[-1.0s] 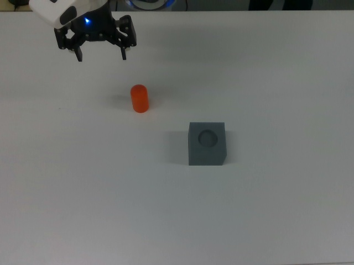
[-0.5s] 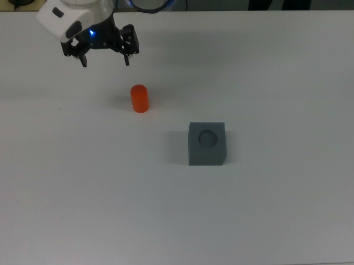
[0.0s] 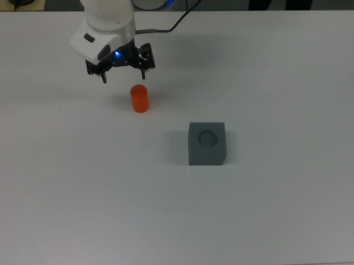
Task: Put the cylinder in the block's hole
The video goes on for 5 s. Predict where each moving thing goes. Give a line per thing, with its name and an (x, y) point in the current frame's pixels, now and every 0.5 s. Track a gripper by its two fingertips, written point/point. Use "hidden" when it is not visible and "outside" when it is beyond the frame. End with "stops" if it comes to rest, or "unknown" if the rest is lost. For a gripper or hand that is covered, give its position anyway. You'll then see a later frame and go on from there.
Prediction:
orange cylinder: (139, 99) (139, 99) (139, 99) (138, 105) (140, 110) (140, 110) (139, 111) (141, 112) (161, 111) (186, 113) (204, 125)
gripper: (107, 80)/(142, 77) (116, 83)/(149, 78) (121, 91)/(148, 86) (130, 93)/(139, 91) (134, 95)/(145, 92) (125, 97)/(153, 92) (123, 107)/(149, 101) (128, 108)/(145, 104) (148, 104)/(167, 101) (177, 107)/(198, 105) (196, 118)/(215, 115)

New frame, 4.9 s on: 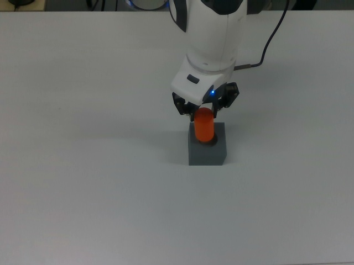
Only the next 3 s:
orange cylinder: (204, 125) (206, 128) (210, 132) stops
gripper: (194, 118)/(213, 115) (197, 123)/(216, 119) (193, 124)/(219, 120) (163, 94)/(203, 91) (126, 92)/(165, 89) (118, 92)/(157, 90) (119, 95)/(157, 93)

